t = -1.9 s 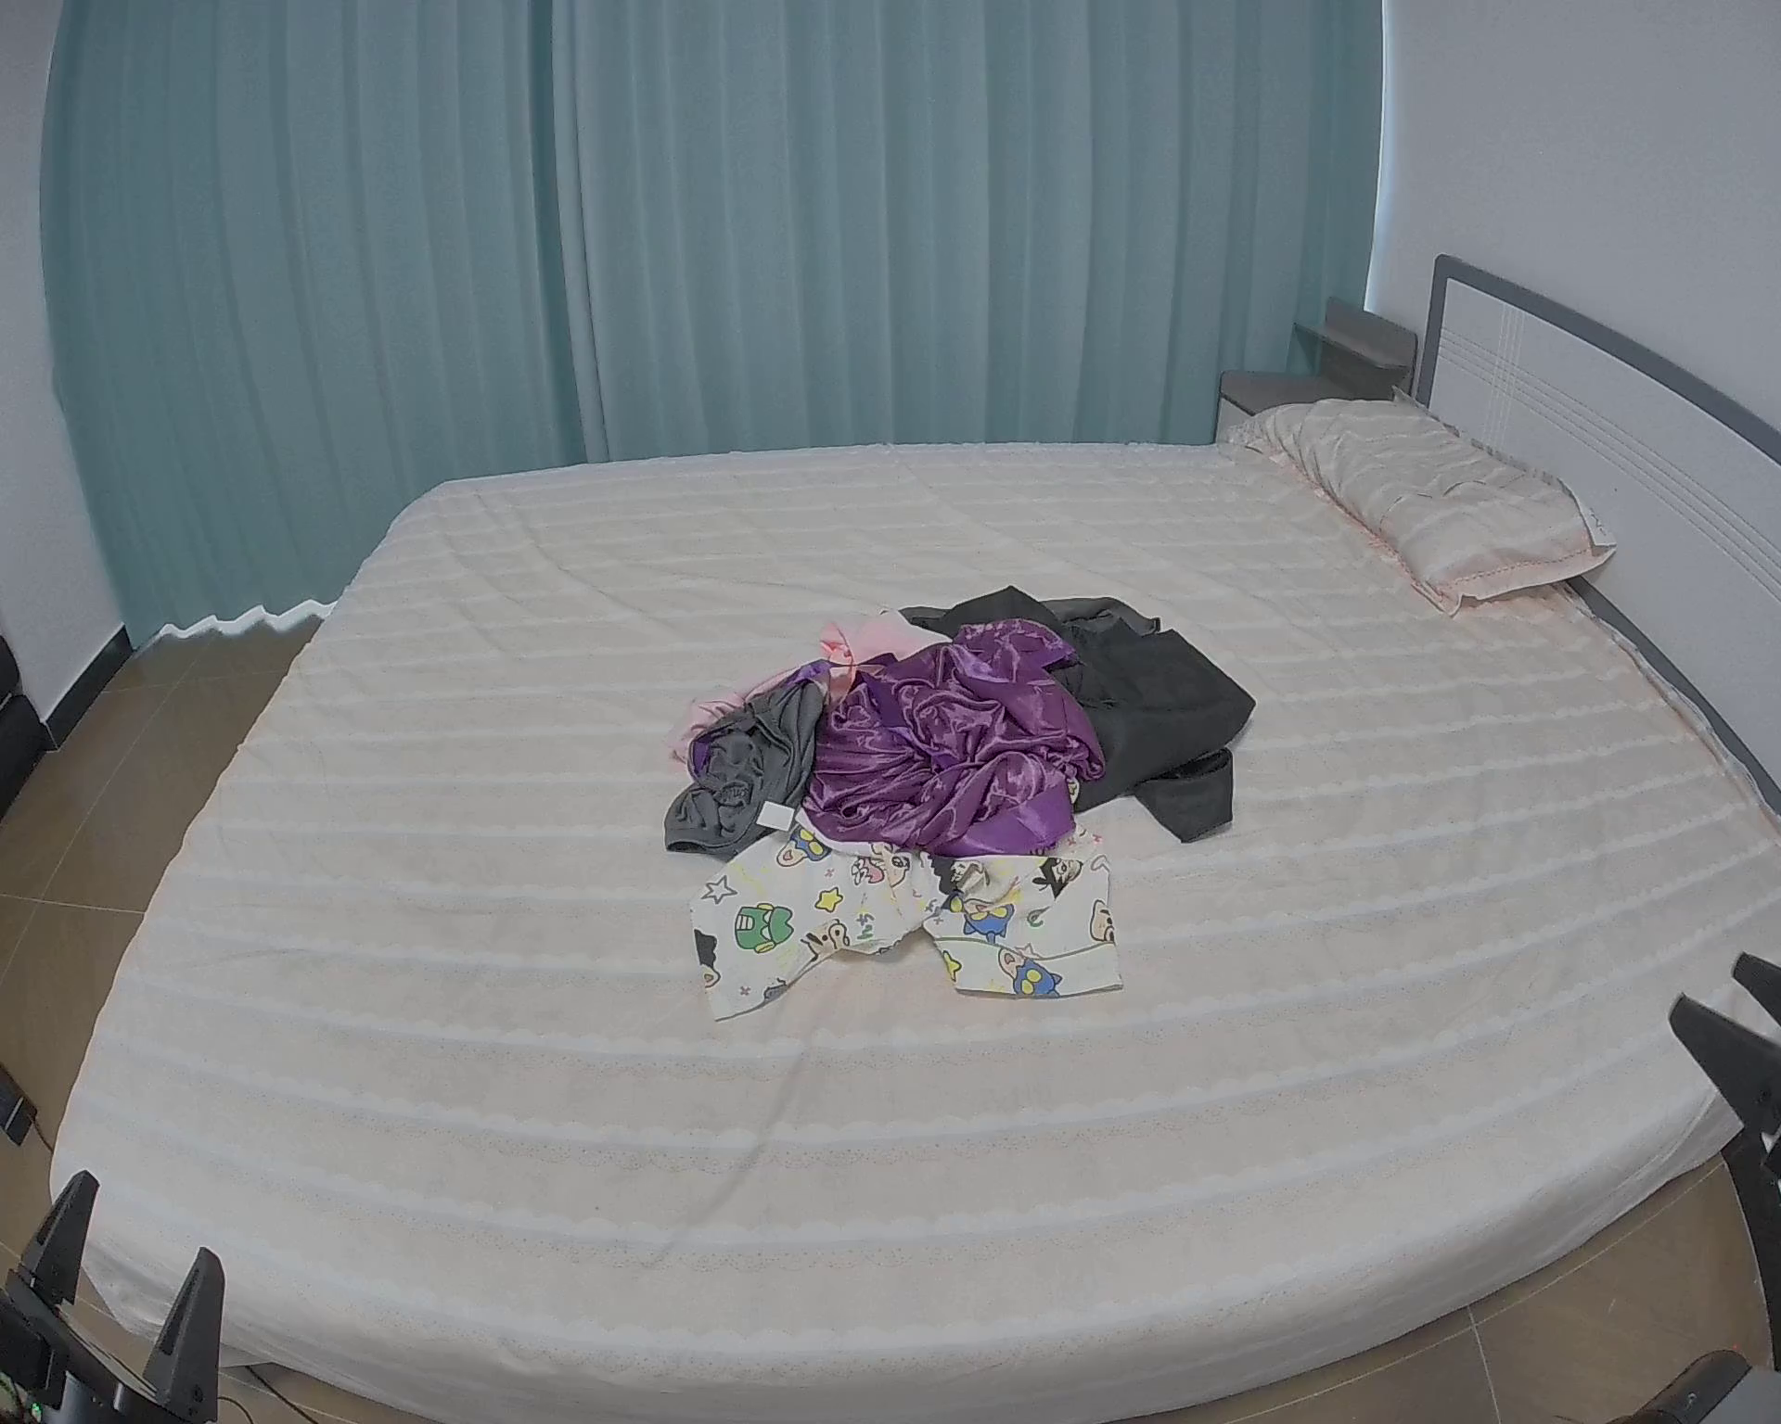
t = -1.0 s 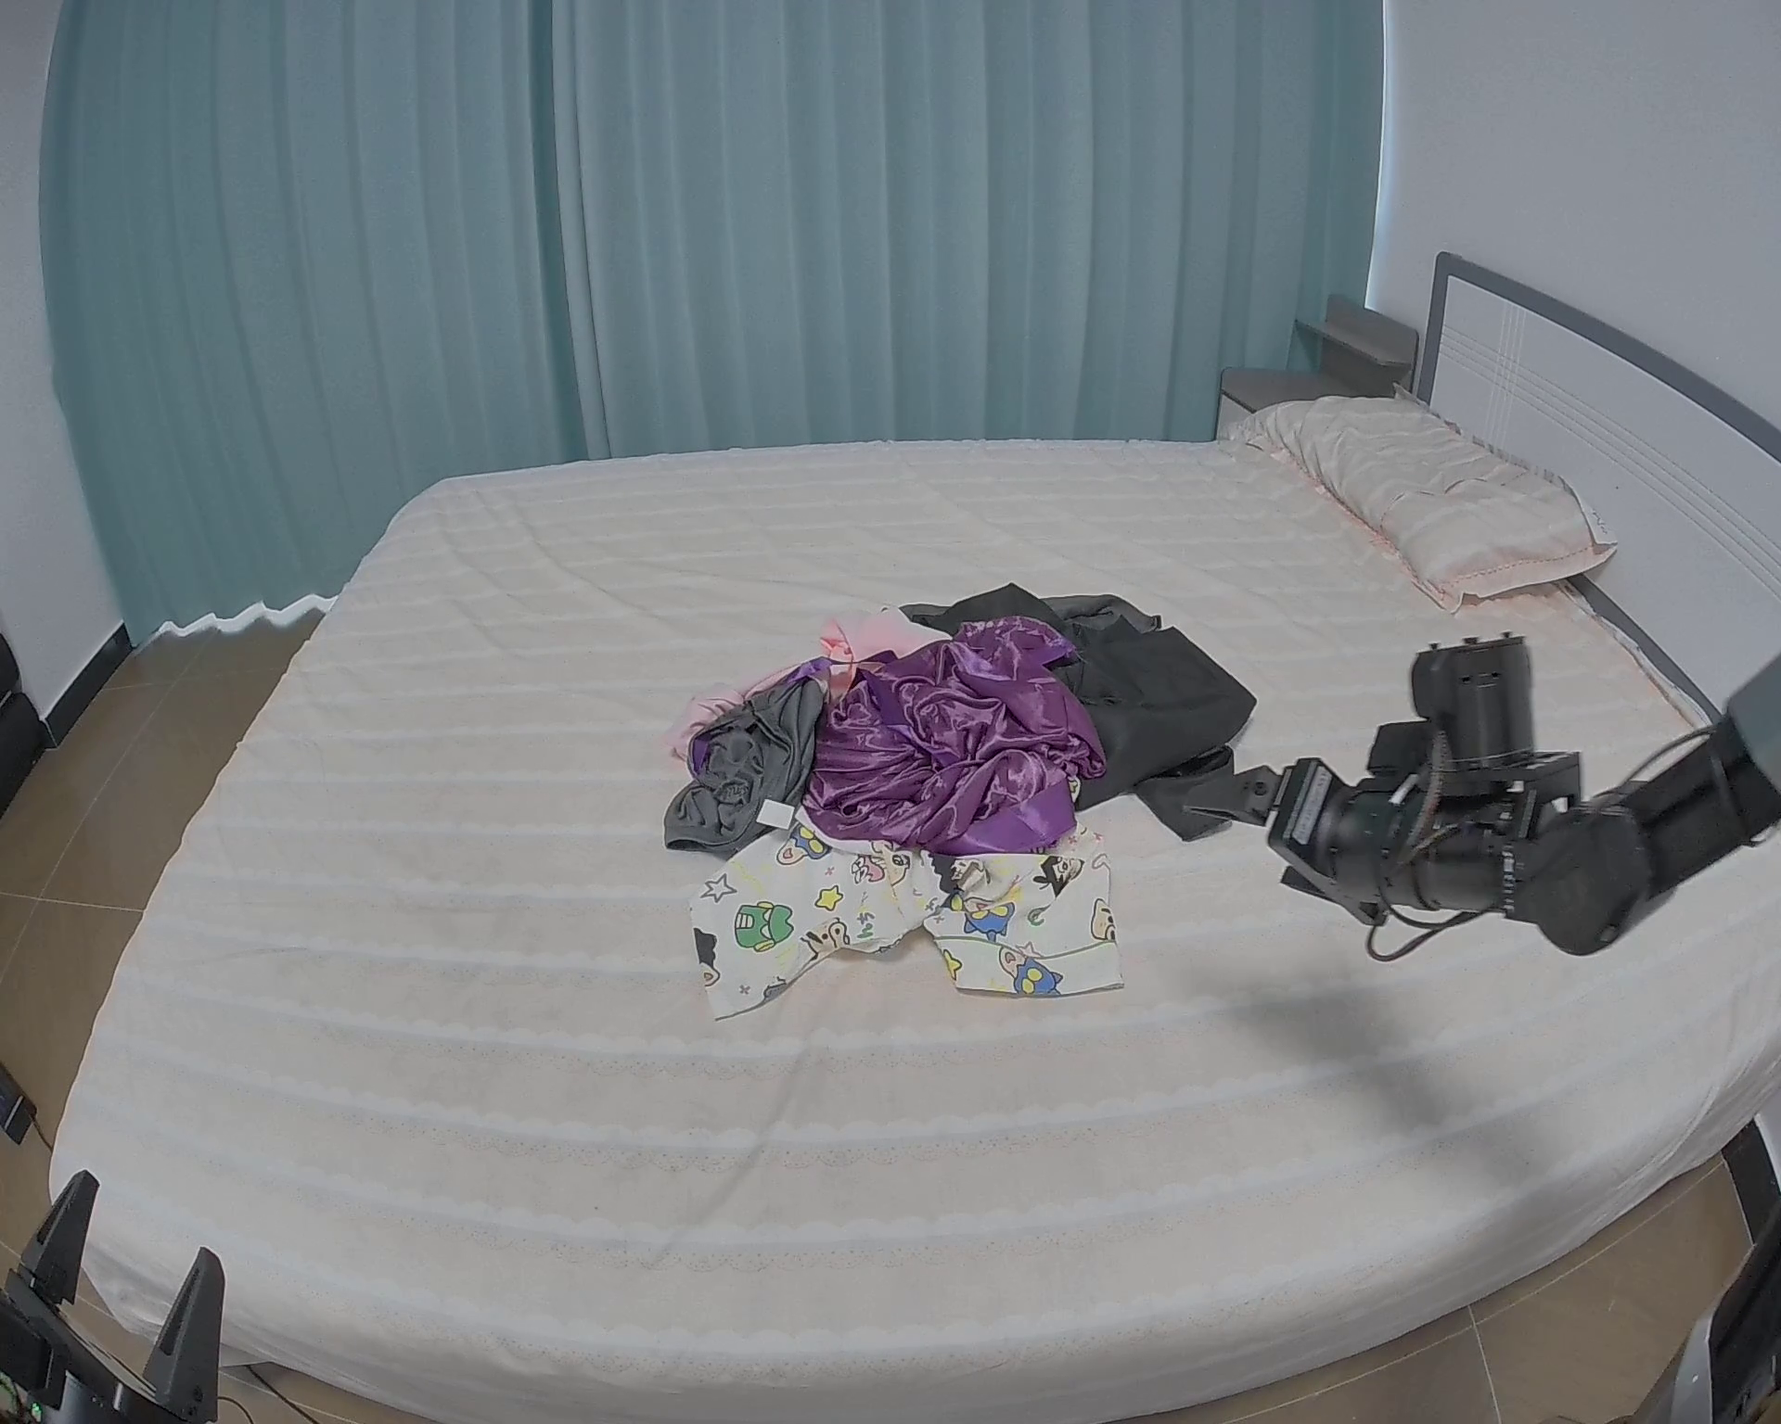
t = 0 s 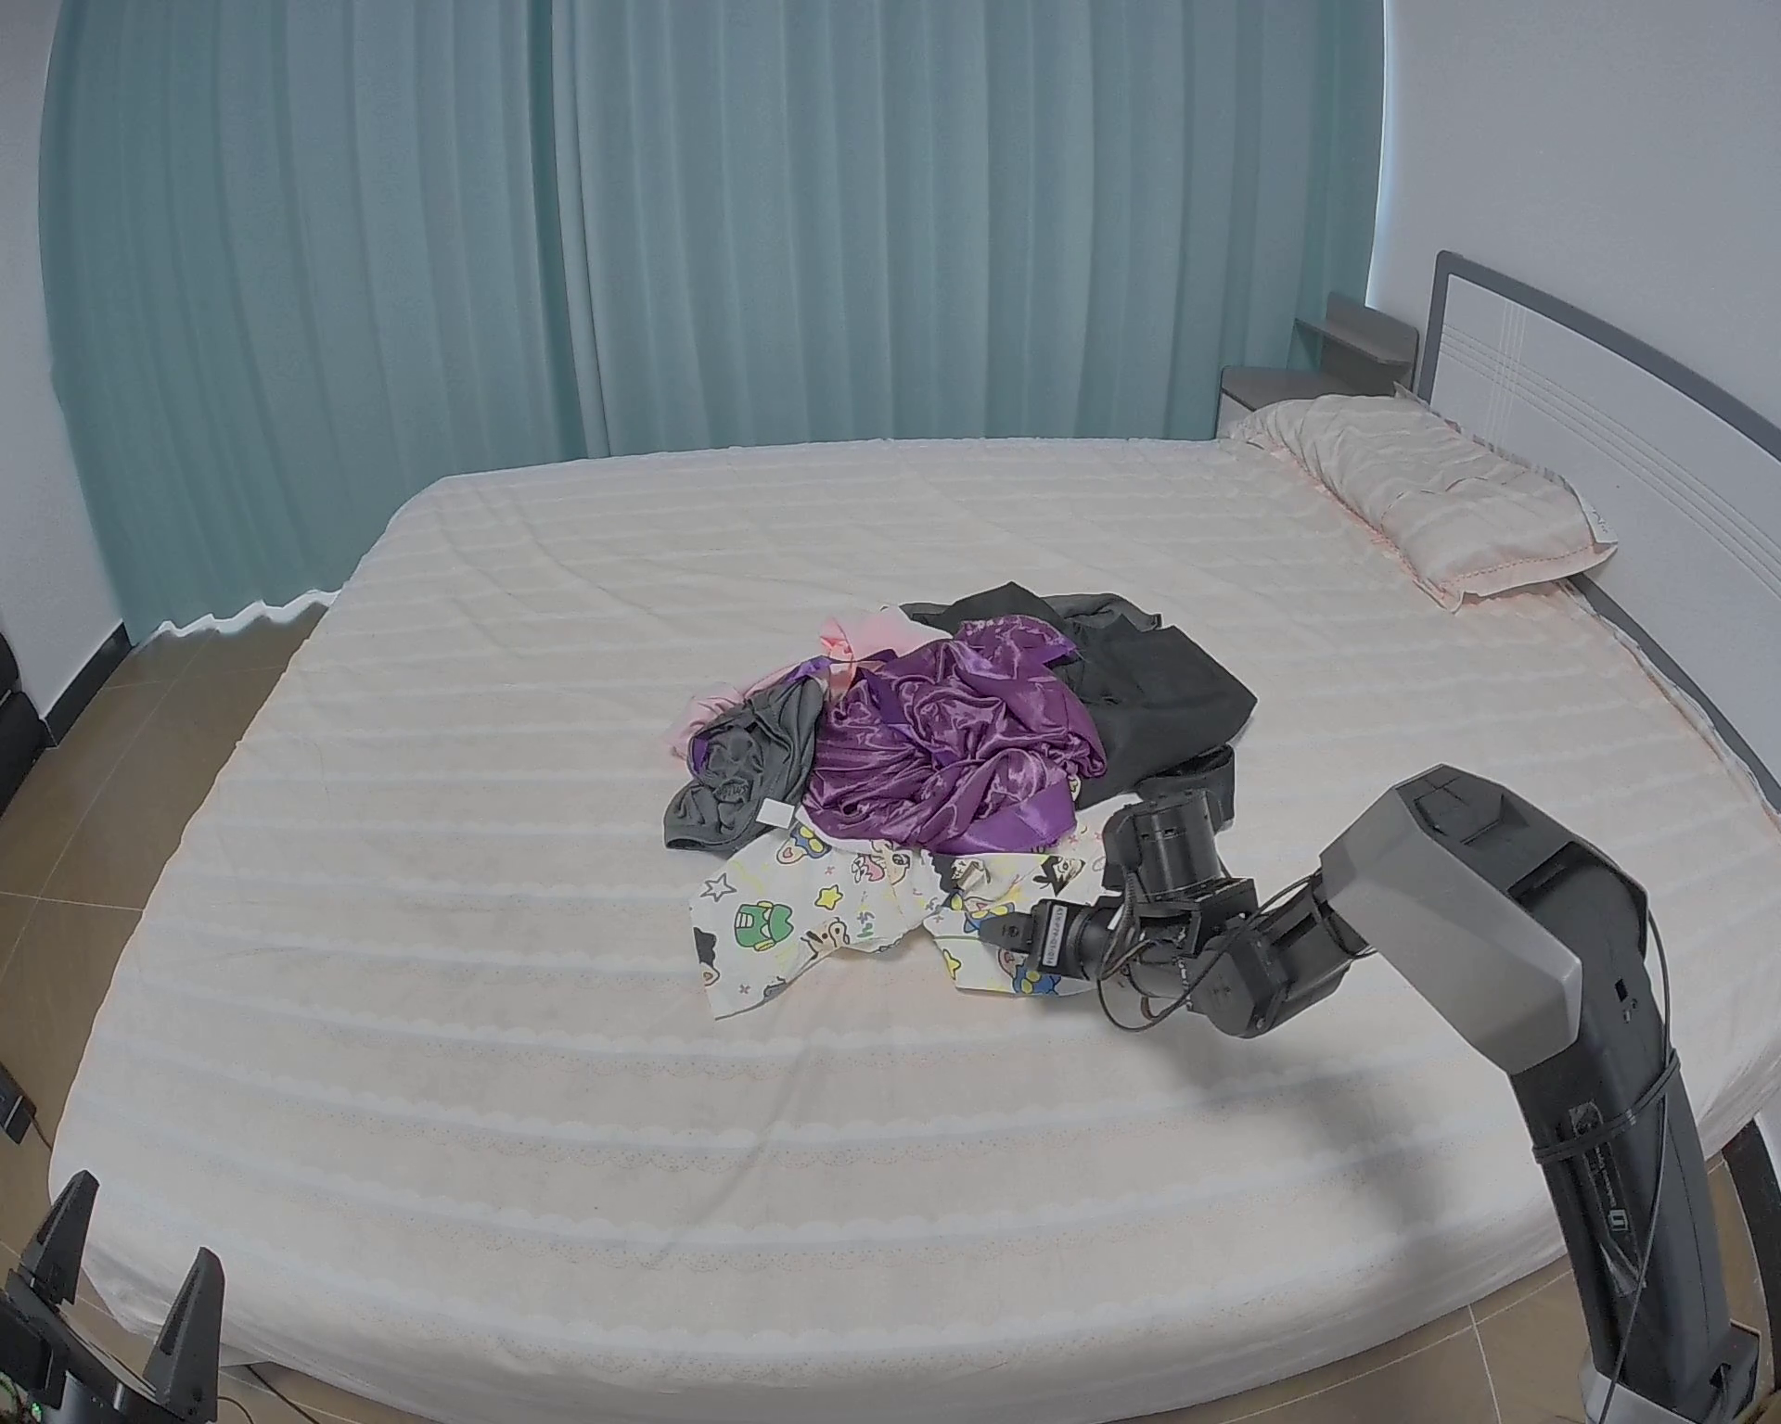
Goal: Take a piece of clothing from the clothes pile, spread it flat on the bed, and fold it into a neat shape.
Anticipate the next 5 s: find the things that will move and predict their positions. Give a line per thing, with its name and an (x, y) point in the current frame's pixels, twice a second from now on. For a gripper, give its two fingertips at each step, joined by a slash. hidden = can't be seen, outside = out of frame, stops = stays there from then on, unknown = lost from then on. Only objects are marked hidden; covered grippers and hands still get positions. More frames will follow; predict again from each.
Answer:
white cartoon-print pajama shirt: (896, 907) (897, 908) (906, 919) (929, 941) (952, 962) (969, 980) (987, 998) (1006, 970) (1019, 951) (1024, 960) (1015, 923)
purple satin garment: (952, 745) (952, 746) (953, 750) (959, 762) (966, 773) (961, 780) (955, 786) stops
robot's left gripper: (91, 1177)/(205, 1250) (91, 1177)/(205, 1250) (91, 1177)/(205, 1250) (93, 1176)/(210, 1254) (54, 1104)/(175, 1230) (245, 979)/(371, 1106) (556, 1015)/(690, 1107) (760, 1120)/(884, 1181) (790, 1094)/(915, 1131) (810, 1090)/(816, 1091) (692, 962)/(698, 962)
robot's right gripper: (991, 925)/(1092, 944) (949, 940)/(1028, 950) (1018, 982)/(1025, 983) (1079, 1018)/(1085, 1019) (1190, 1002)/(1194, 1001) (1237, 982)/(1239, 979) (1222, 954)/(1224, 951) (1196, 858)/(1198, 857) (1193, 814)/(1195, 813) (1221, 802)/(1222, 802) (1267, 751)/(1271, 753)

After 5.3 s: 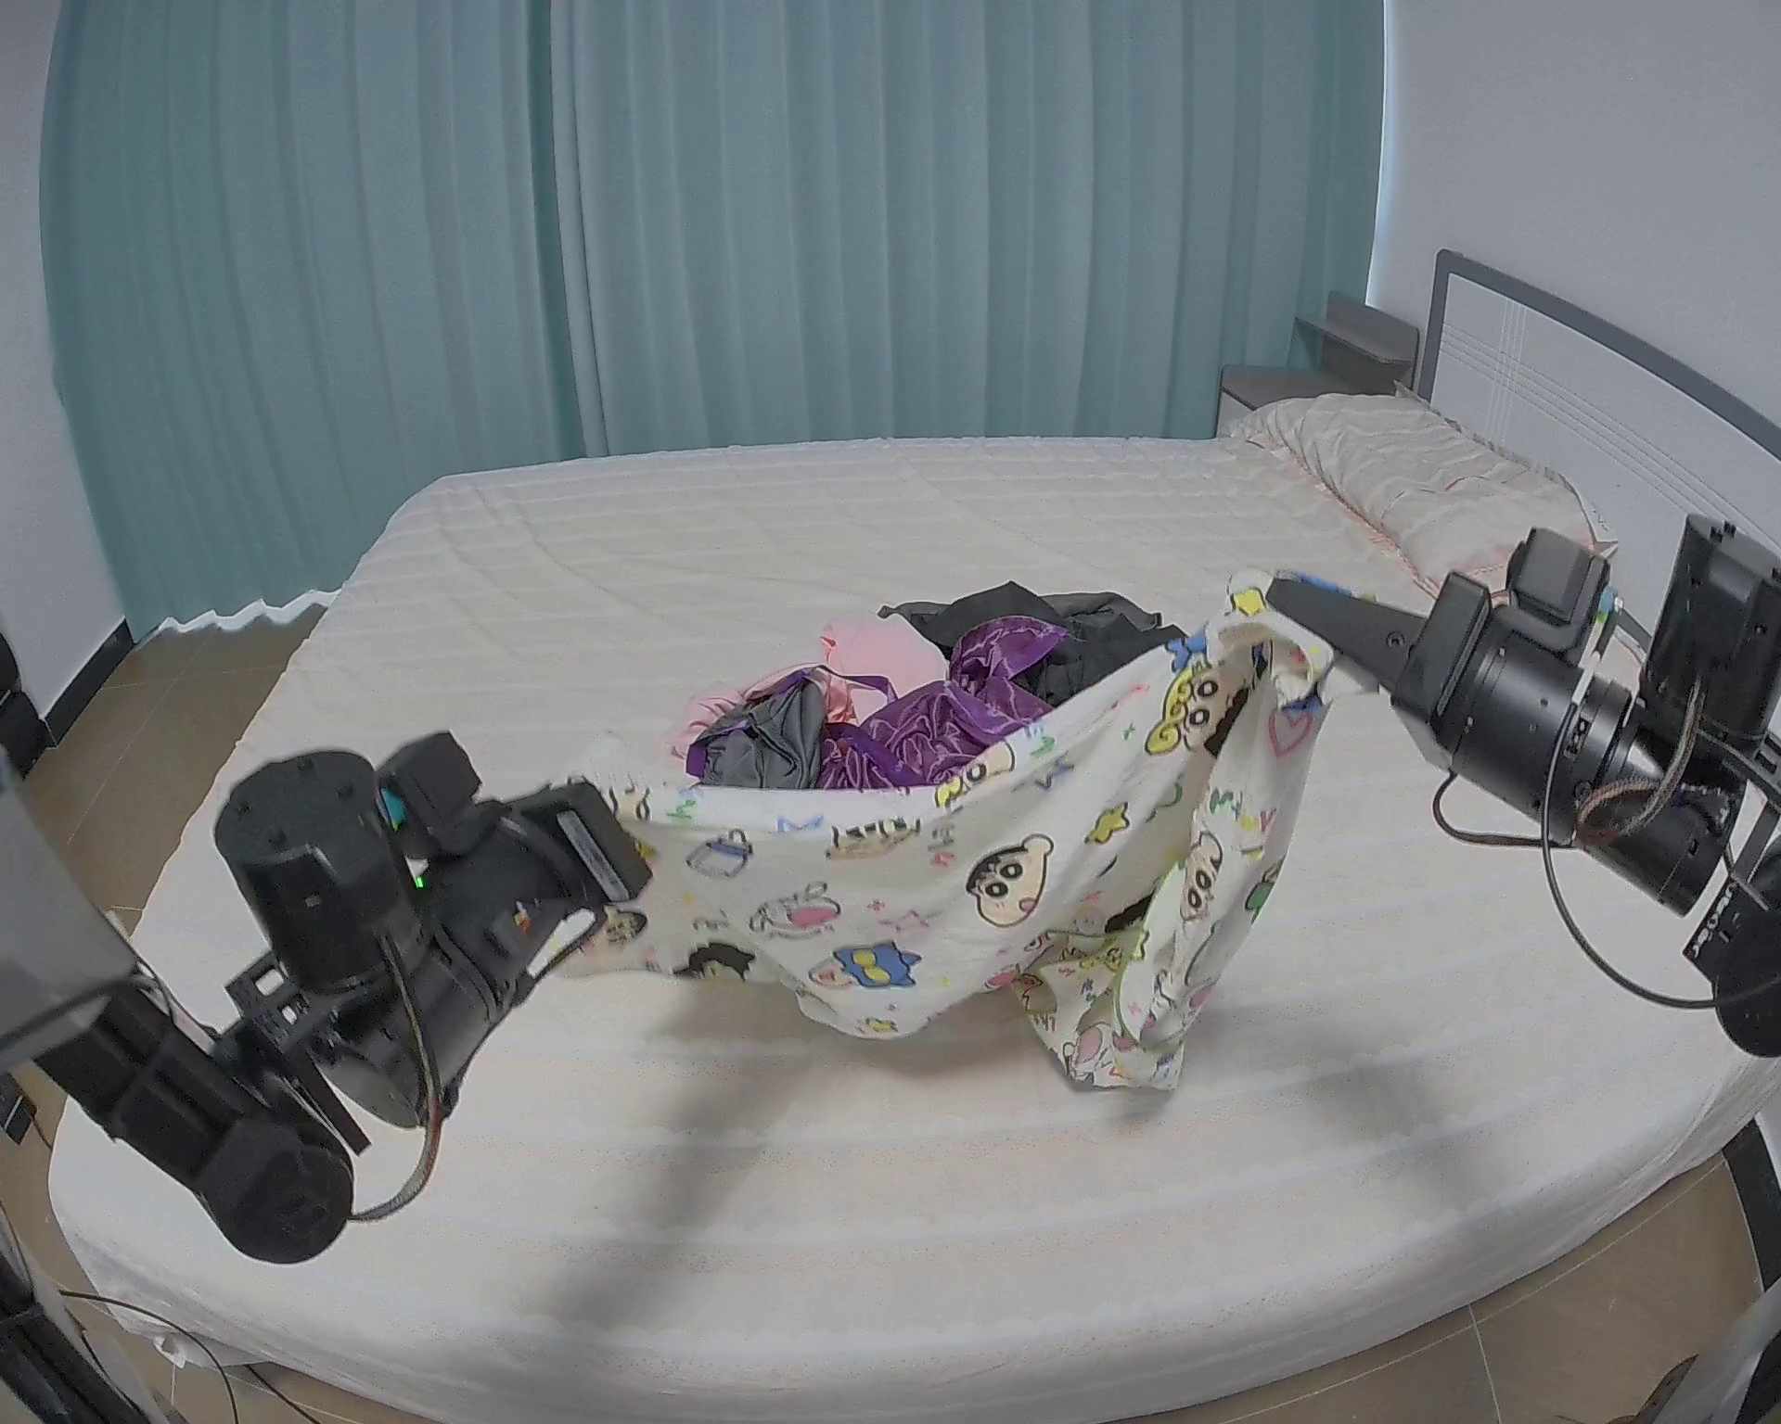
white cartoon-print pajama shirt: (996, 857) (966, 821) (964, 865) (962, 909) (960, 954) (956, 929) (962, 905) (966, 899) (976, 914) (986, 928) (989, 926)
purple satin garment: (954, 793) (954, 793) (954, 778) (953, 763) (952, 748) (972, 746) (1045, 744) (1138, 741) (1230, 740) (1305, 743) (1347, 737)
robot's left gripper: (611, 755)/(617, 753) (515, 588)/(521, 584) (595, 793)/(599, 789) (631, 843)/(636, 839) (625, 844)/(630, 839) (581, 815)/(585, 810) (547, 790)/(552, 785) (535, 781)/(539, 777) (524, 779)/(528, 774) (523, 772)/(527, 767) (514, 763)/(518, 758)
robot's right gripper: (1278, 588)/(1282, 594) (1309, 491)/(1311, 499) (1174, 707)/(1176, 714) (1160, 800)/(1163, 806) (1160, 792)/(1163, 798) (1156, 752)/(1159, 758) (1147, 702)/(1150, 708) (1134, 680)/(1137, 687) (1119, 668)/(1122, 674) (1123, 658)/(1126, 665) (1153, 650)/(1156, 658)

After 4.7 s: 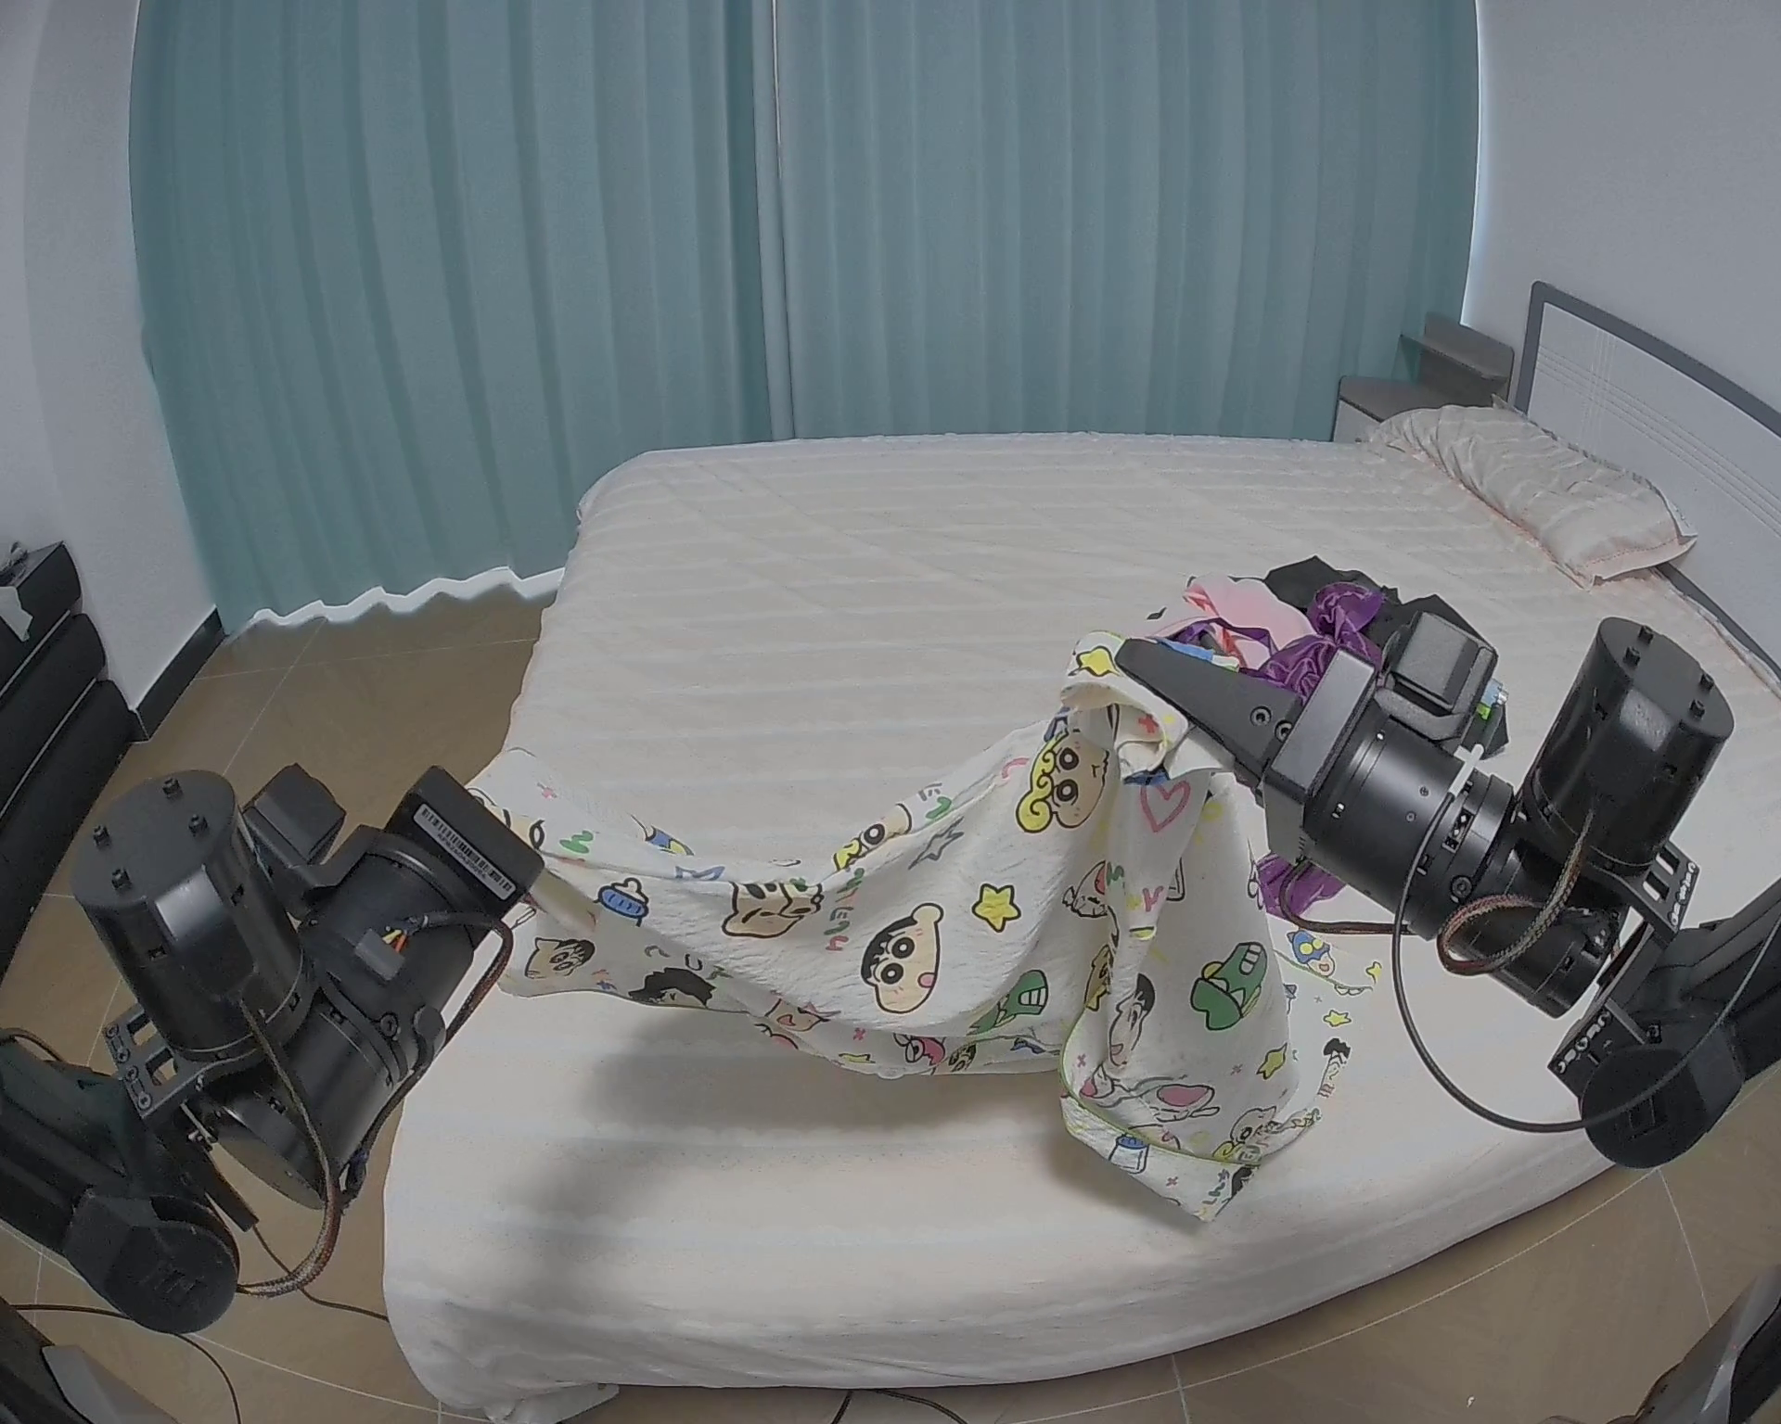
white cartoon-print pajama shirt: (988, 932) (990, 923) (1002, 909) (1033, 888) (1080, 866) (1084, 878) (1058, 912) (1032, 947) (1007, 982) stops
purple satin garment: (1330, 745) (1358, 731) (1364, 702) (1341, 659) hidden hidden hidden hidden (1383, 737) stops
robot's left gripper: (519, 770)/(523, 765) (510, 760)/(515, 755) (516, 777)/(520, 772) (479, 593)/(483, 588) (510, 599)/(516, 595) (598, 639)/(604, 635) (652, 658)/(657, 655) (688, 696)/(692, 693) (688, 708)/(692, 706) (695, 705)/(699, 702) (694, 721)/(699, 718)
robot's right gripper: (1130, 654)/(1132, 661) (1187, 668)/(1190, 675) (1338, 618)/(1337, 626) (1609, 406)/(1602, 415) (1659, 374)/(1654, 384) (1458, 455)/(1459, 463) (1354, 514)/(1358, 521) (1310, 603)/(1314, 609) (1298, 648)/(1302, 653) stops

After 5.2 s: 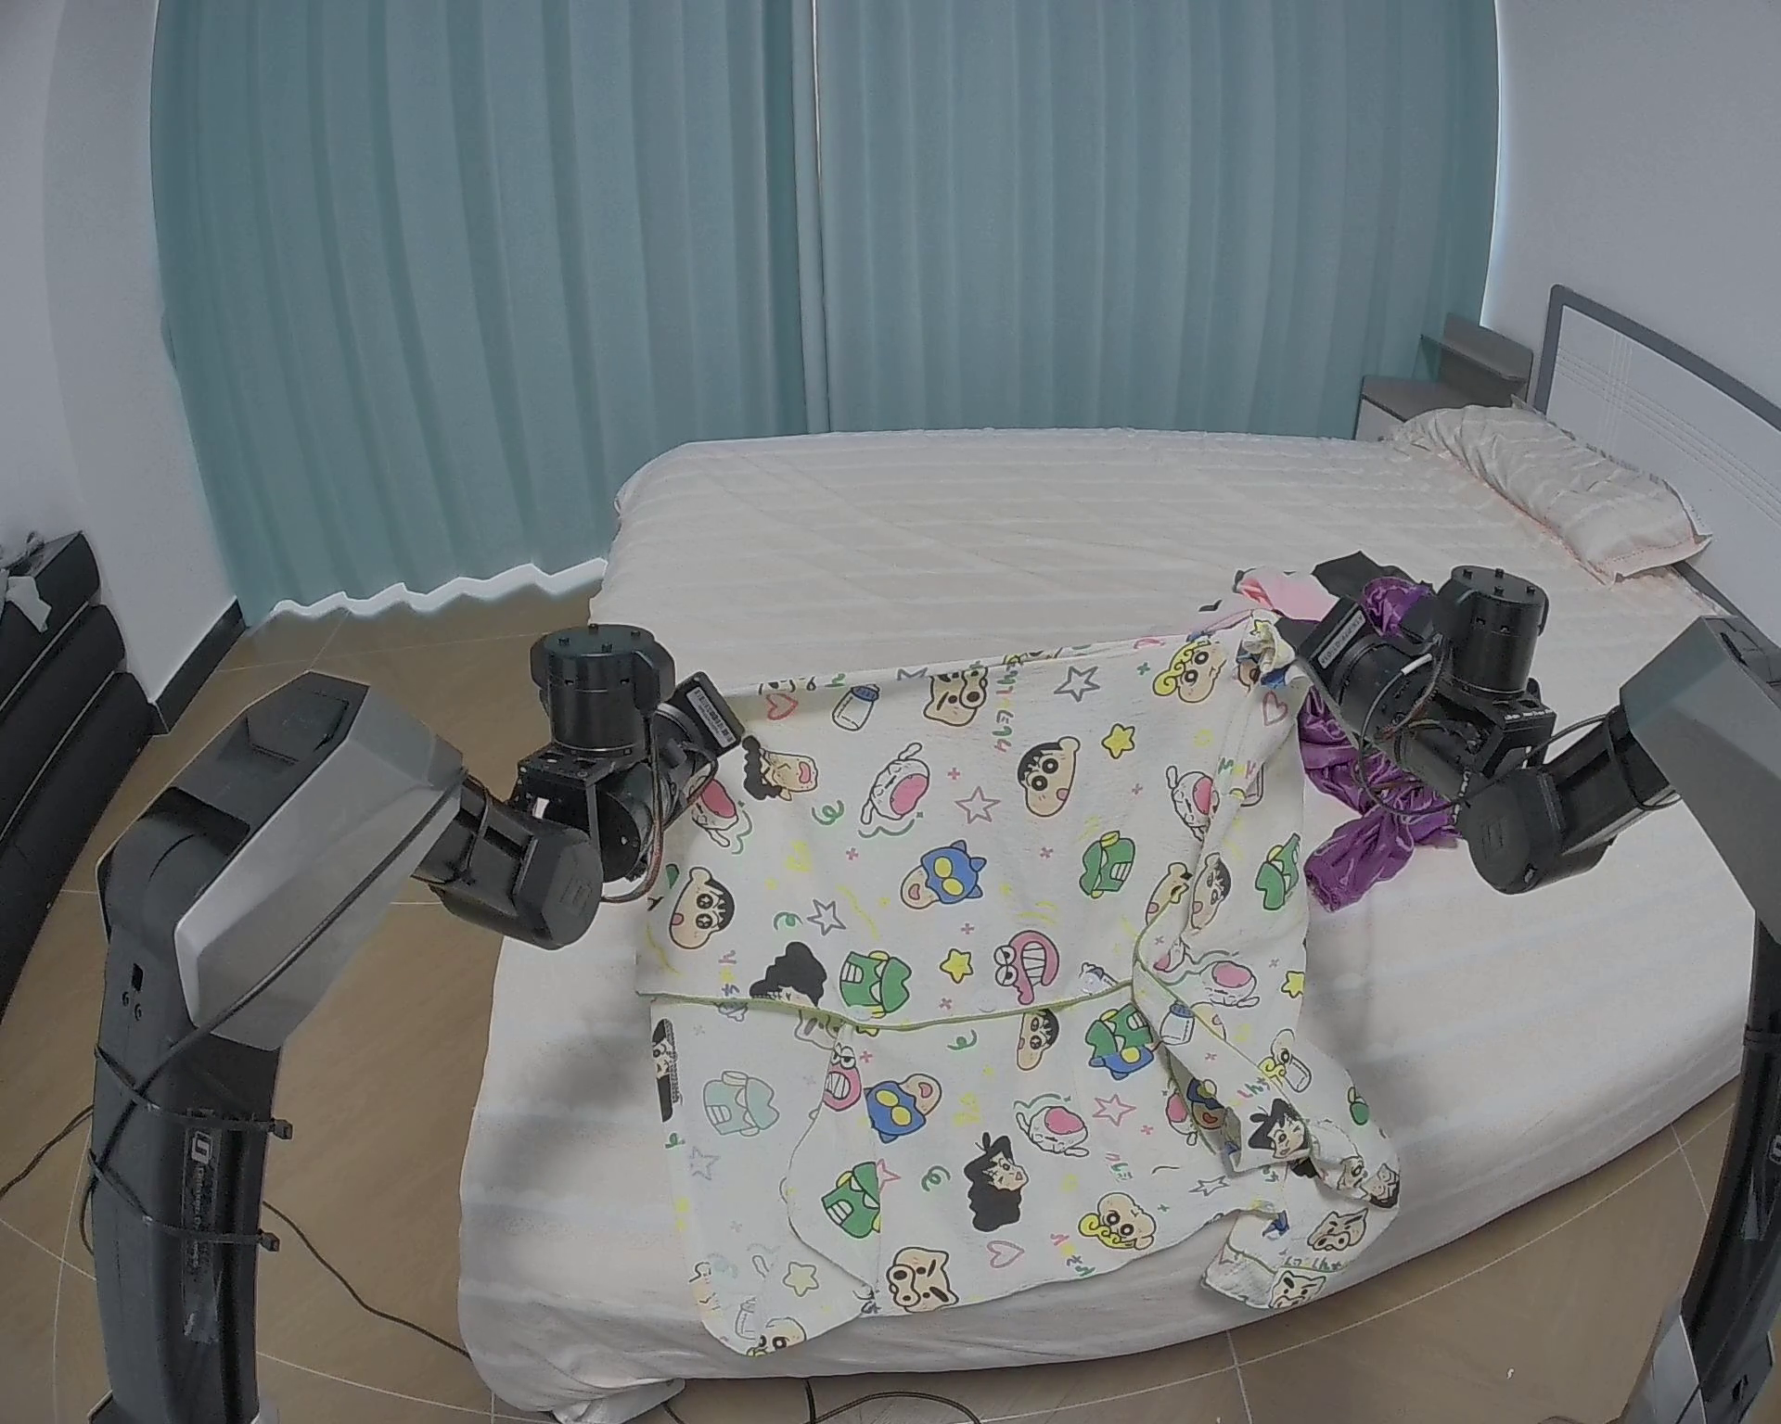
white cartoon-print pajama shirt: (996, 987) (1001, 1004) (1006, 1045) (1005, 1057) (1005, 1059) (1005, 1060) (1005, 1062) (1005, 1062) (993, 1071) (927, 1071) (918, 1065)
purple satin garment: (1383, 737) (1383, 737) (1383, 737) (1384, 737) (1385, 738) (1387, 739) (1388, 739) (1389, 740) (1383, 745) (1341, 743) (1333, 740)
robot's left gripper: (676, 707)/(680, 704) (674, 725)/(680, 721) (614, 750)/(709, 687) (560, 731)/(650, 658) (532, 847)/(621, 762) (495, 949)/(570, 847) (506, 970)/(581, 865) (507, 1003)/(578, 895) (514, 1013)/(584, 903) stops
robot's right gripper: (1289, 629)/(1292, 635) (1236, 635)/(1278, 690) (1238, 691)/(1303, 766) (1272, 615)/(1330, 695) (1243, 779)/(1317, 841) (1139, 966)/(1237, 992) (1158, 997)/(1266, 998) (1166, 1017)/(1275, 1013) (1166, 1020)/(1275, 1015) (1159, 1024)/(1268, 1018) (1098, 1050)/(1212, 1035)

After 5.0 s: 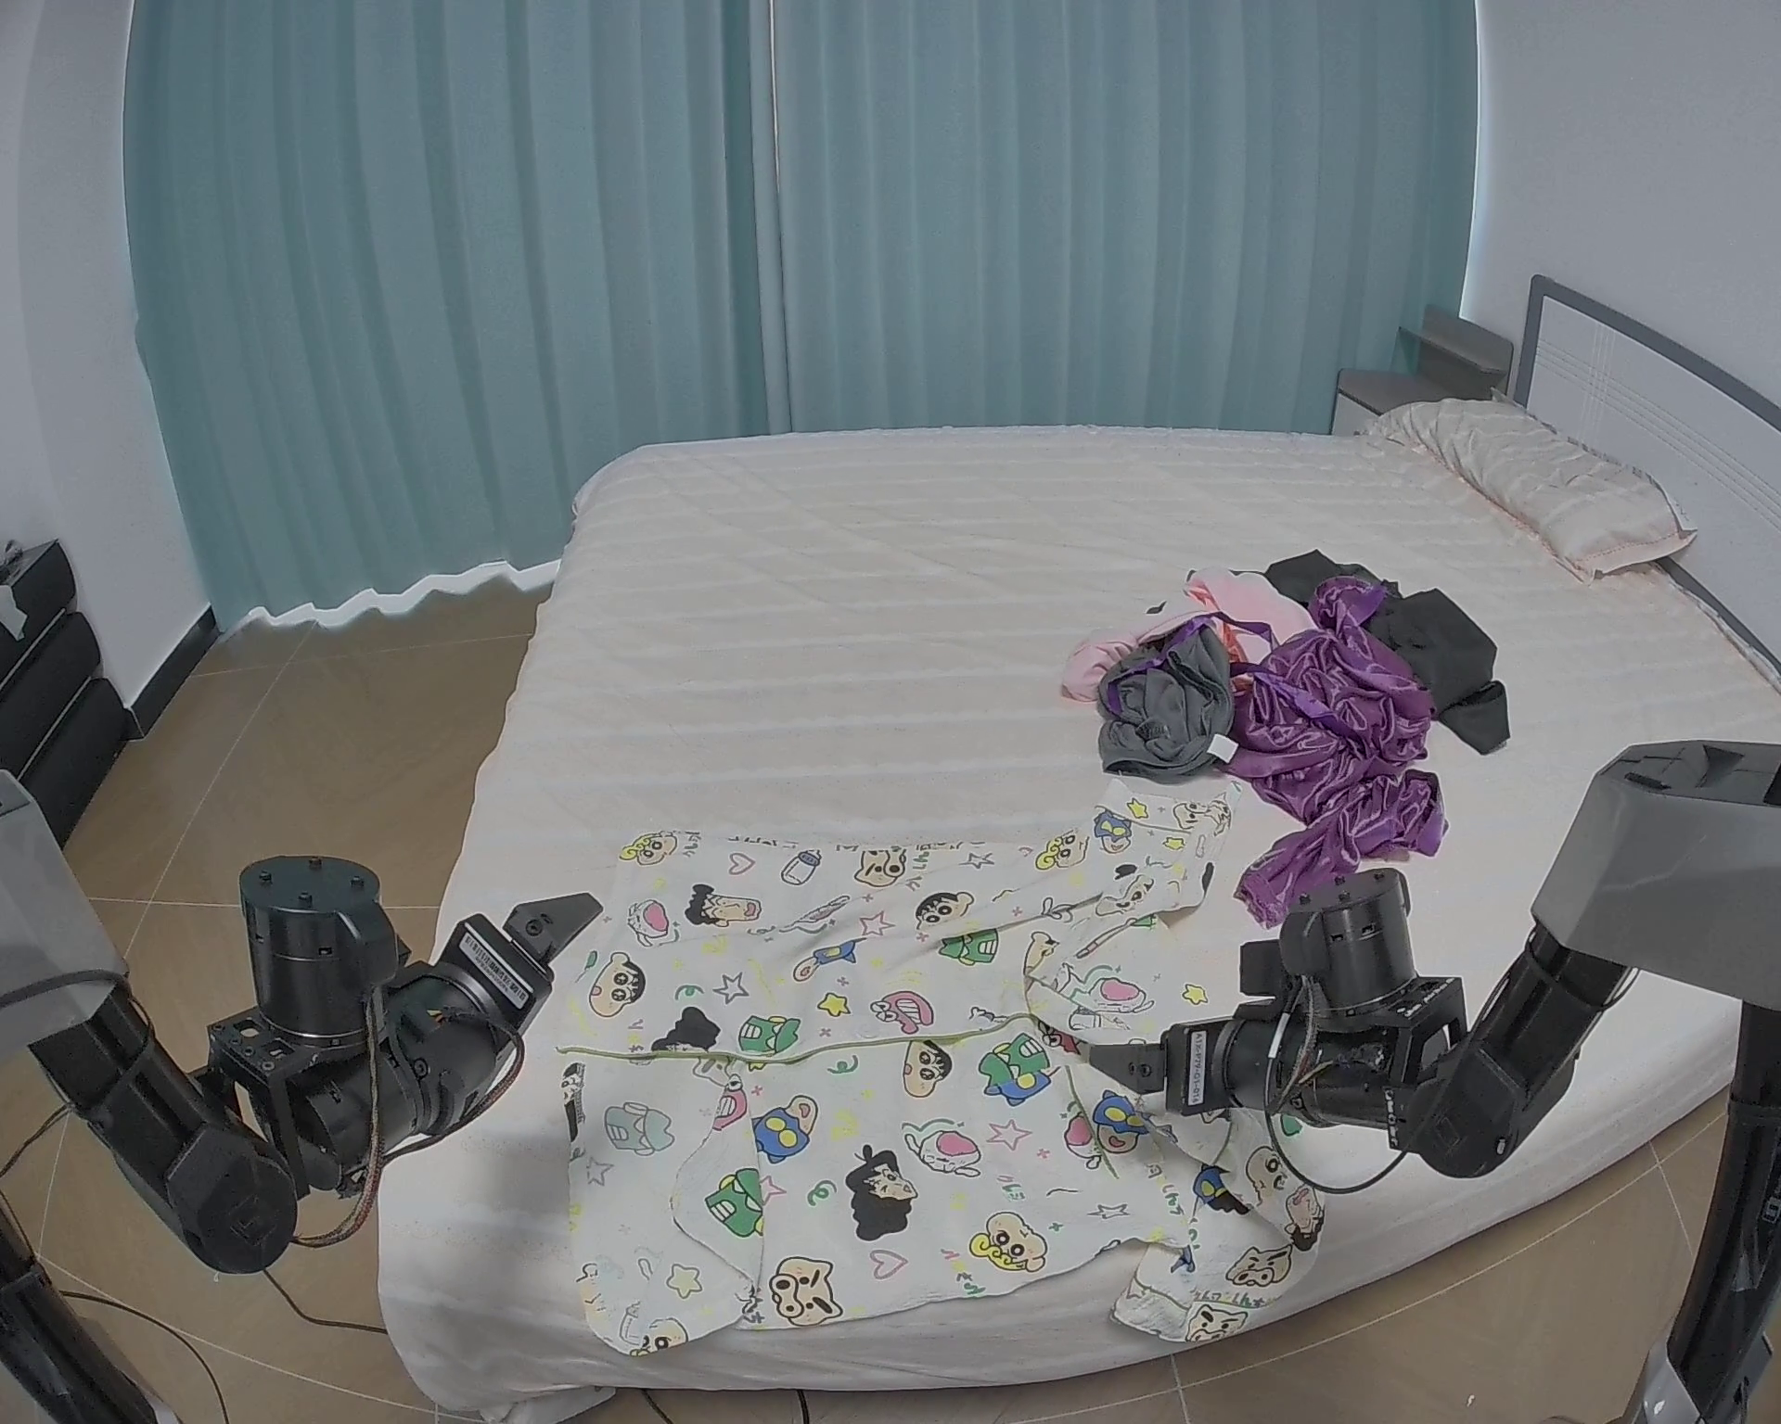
white cartoon-print pajama shirt: (918, 1065) (918, 1065) (937, 1061) (948, 1060) stops
robot's right gripper: (1098, 1050)/(1212, 1035) (1151, 1052)/(1186, 1046) (1307, 1038)/(1313, 1038) (1377, 1036)/(1403, 1048) (1297, 961)/(1385, 999) (1167, 986)/(1269, 992) (1195, 985)/(1235, 986) (1294, 916)/(1299, 916) (1307, 903)/(1328, 914) (1324, 905)/(1398, 936) (1287, 969)/(1360, 969)

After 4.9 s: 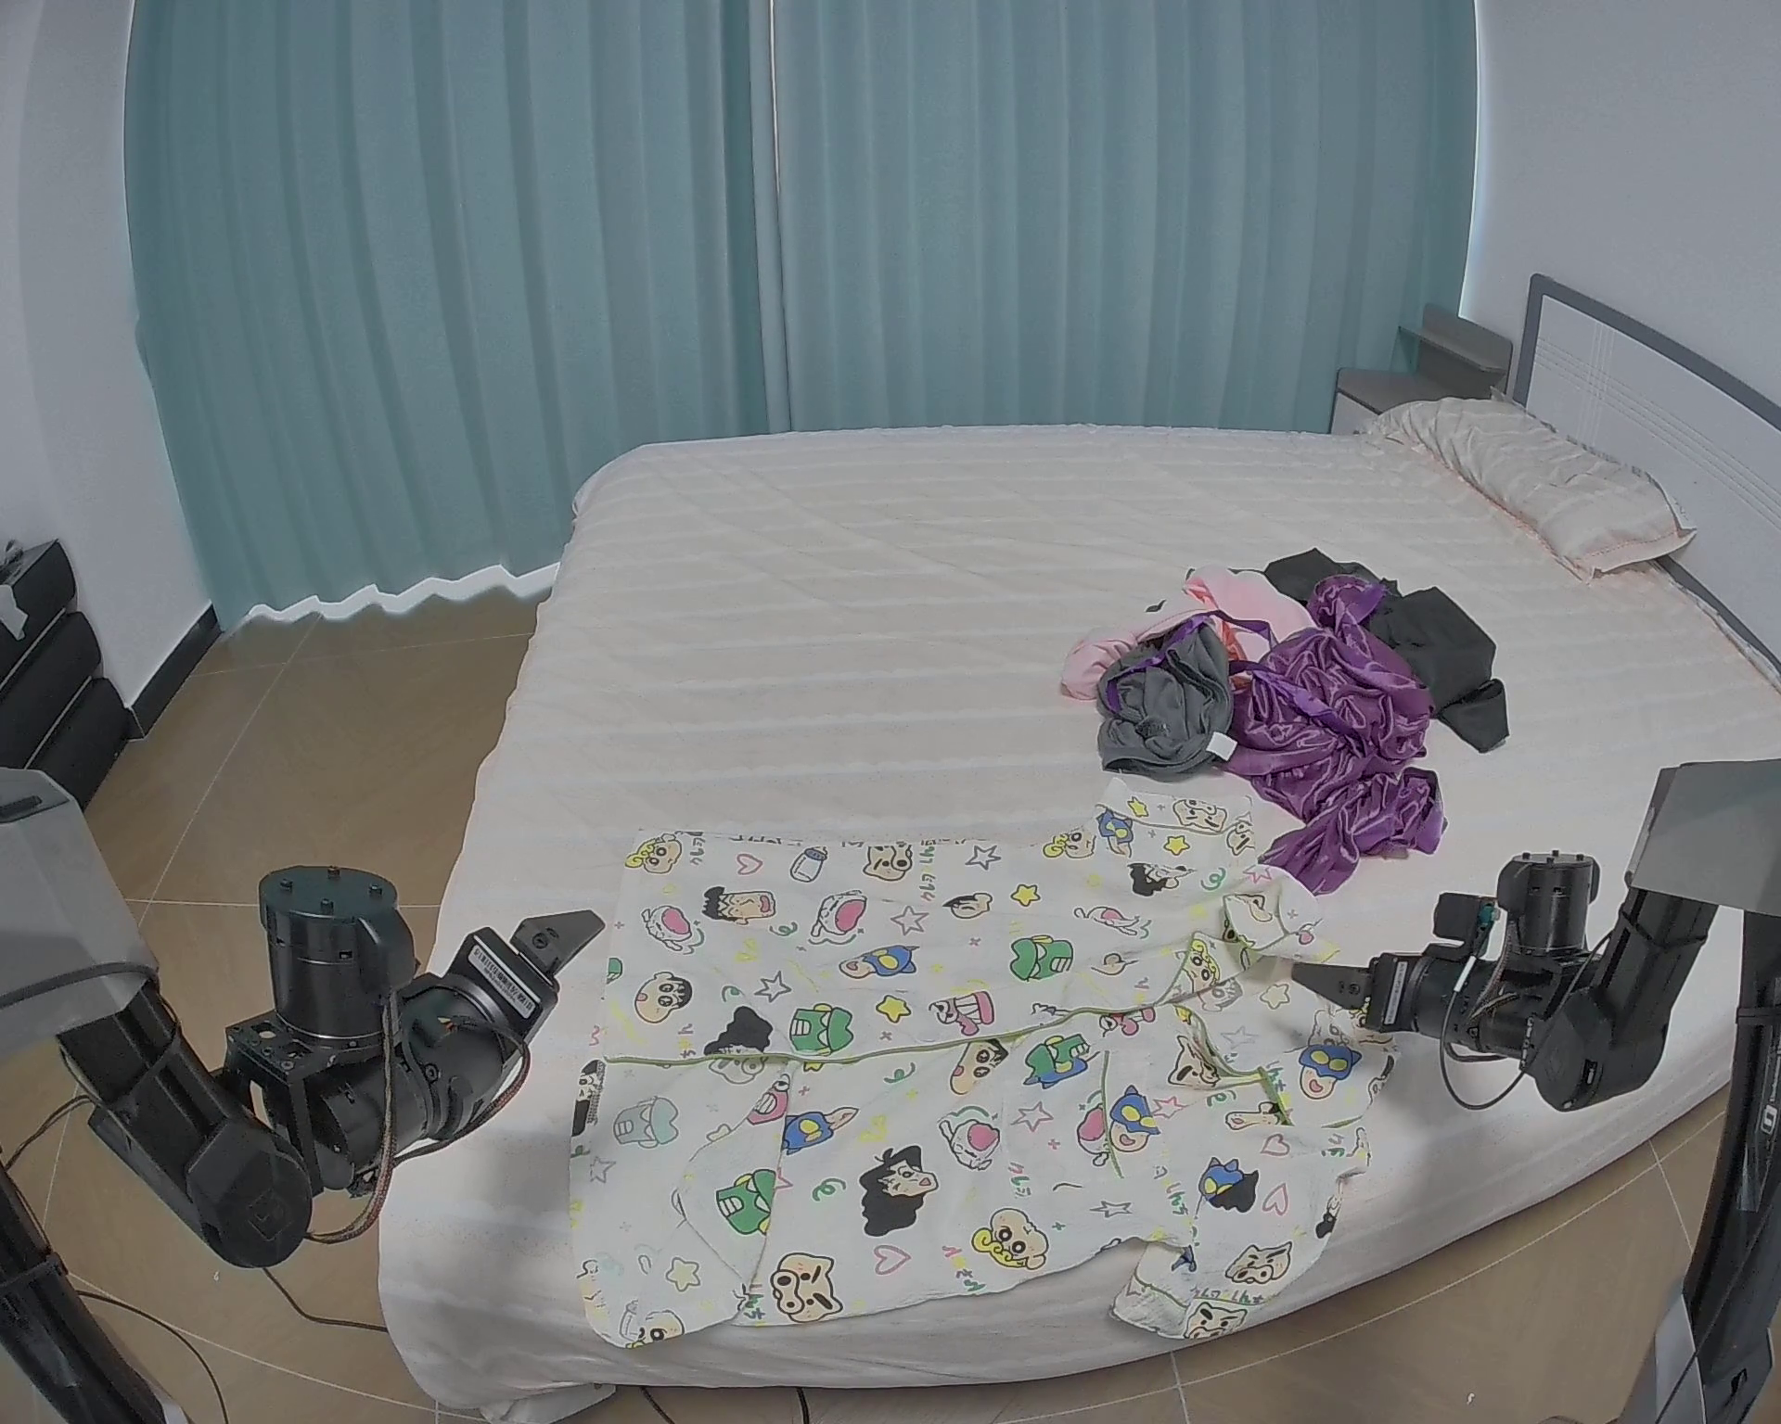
robot's left gripper: (523, 1032)/(595, 926) (521, 1031)/(593, 925) (521, 1032)/(593, 925) (521, 1032)/(593, 925) (520, 1030)/(591, 923) (520, 1031)/(592, 924) (521, 1033)/(593, 926) (525, 1041)/(597, 936) (588, 1134)/(669, 1040) (636, 1219)/(742, 1150) (681, 1224)/(793, 1169)
robot's right gripper: (1300, 968)/(1376, 969) (1326, 961)/(1330, 961) (1328, 984)/(1386, 972) (1261, 1016)/(1344, 978) (1280, 1009)/(1364, 973) (1329, 979)/(1336, 977) (1379, 955)/(1382, 956) (1399, 933)/(1404, 936) (1411, 857)/(1472, 922) (1387, 864)/(1439, 958) (1350, 883)/(1404, 976)

